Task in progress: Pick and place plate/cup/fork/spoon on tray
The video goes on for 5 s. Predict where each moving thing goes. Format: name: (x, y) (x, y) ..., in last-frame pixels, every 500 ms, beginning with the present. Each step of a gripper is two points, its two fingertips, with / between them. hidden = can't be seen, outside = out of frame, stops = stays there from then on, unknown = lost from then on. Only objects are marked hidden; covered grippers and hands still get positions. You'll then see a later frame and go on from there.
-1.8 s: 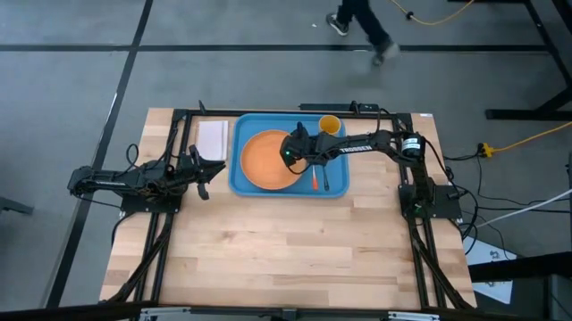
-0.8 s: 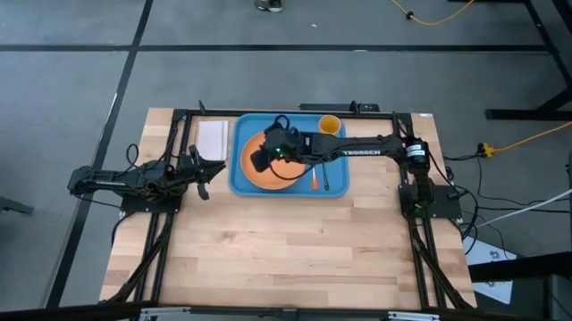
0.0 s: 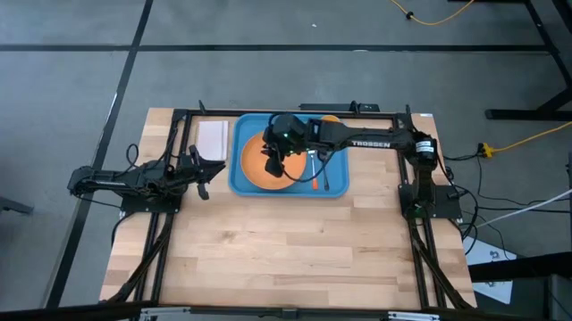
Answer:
right gripper: (263, 146)/(261, 152) (272, 142)/(270, 147) (288, 150)/(288, 155) (310, 156)/(312, 162) (338, 160)/(340, 167) (358, 168)/(359, 175) (368, 180)/(370, 186) (370, 187)/(372, 194) (368, 192)/(370, 198) (361, 182)/(363, 188) (358, 180)/(359, 185)

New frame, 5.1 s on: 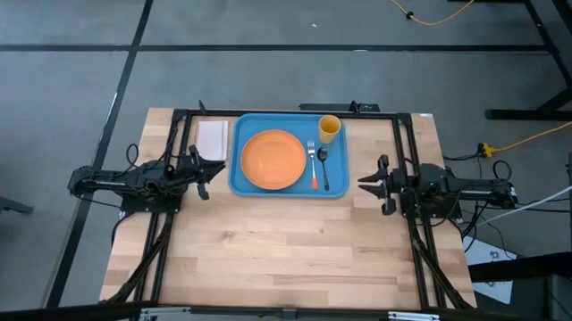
left gripper: (225, 161)/(226, 166) (226, 163)/(227, 167) (227, 164)/(228, 168) (227, 165)/(228, 169) (227, 171)/(228, 176) (227, 181)/(227, 185) stops

